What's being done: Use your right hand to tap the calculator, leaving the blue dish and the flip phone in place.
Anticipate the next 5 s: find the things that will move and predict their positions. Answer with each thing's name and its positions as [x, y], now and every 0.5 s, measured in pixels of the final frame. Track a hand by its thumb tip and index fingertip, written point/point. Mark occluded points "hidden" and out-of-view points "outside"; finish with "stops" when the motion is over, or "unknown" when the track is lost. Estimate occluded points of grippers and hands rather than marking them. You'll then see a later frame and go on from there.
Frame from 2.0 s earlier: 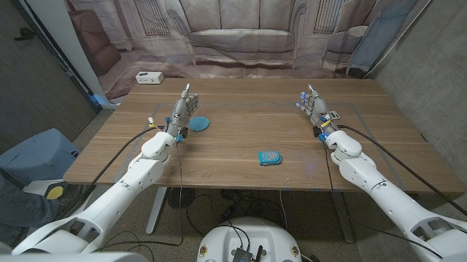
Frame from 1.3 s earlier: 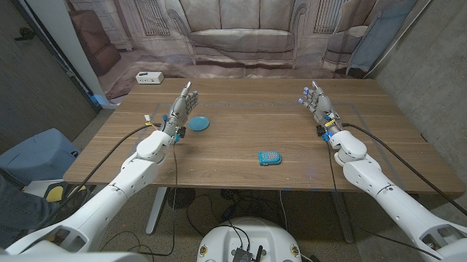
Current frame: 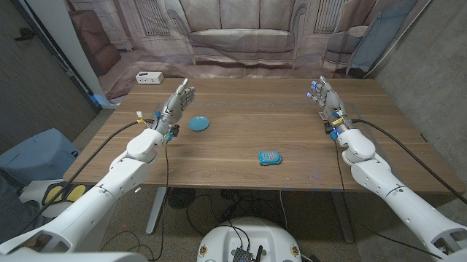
right robot hand: [321, 76]/[312, 82] [326, 74]/[318, 81] [334, 75]/[325, 81] [337, 75]/[329, 81] [339, 75]/[331, 81] [337, 78]/[333, 82] [335, 80]/[337, 83] [330, 83]/[336, 81] [325, 86]/[335, 79] [321, 88]/[333, 79] [320, 90]/[331, 83]

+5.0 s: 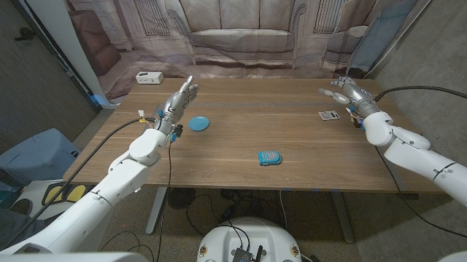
right robot hand: [320, 90]/[331, 83] [319, 92]/[332, 86] [319, 93]/[332, 89] [318, 95]/[332, 92] [318, 97]/[332, 96] [318, 100]/[332, 99] [318, 102]/[331, 102] [319, 105]/[331, 105] [319, 107]/[331, 107] stops

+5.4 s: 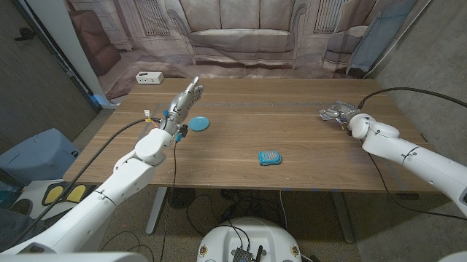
right robot hand: [319, 111]/[331, 111] [319, 112]/[331, 113] [319, 112]/[331, 113] [319, 112]/[331, 113] [319, 112]/[331, 113] [319, 113]/[331, 113] [319, 112]/[331, 112] [319, 111]/[331, 109] [320, 109]/[331, 103] [320, 106]/[332, 96] [319, 103]/[331, 92]

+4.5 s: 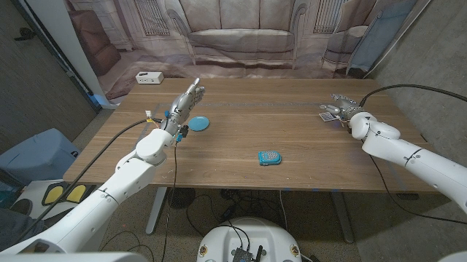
right robot hand: [320, 106]/[332, 96] [319, 103]/[331, 92] [315, 98]/[330, 89] [313, 93]/[327, 87] [312, 90]/[325, 87] [313, 87]/[322, 87] [314, 84]/[319, 88] [314, 82]/[314, 86] [313, 79]/[308, 84] [311, 80]/[302, 85] [310, 82]/[300, 88]

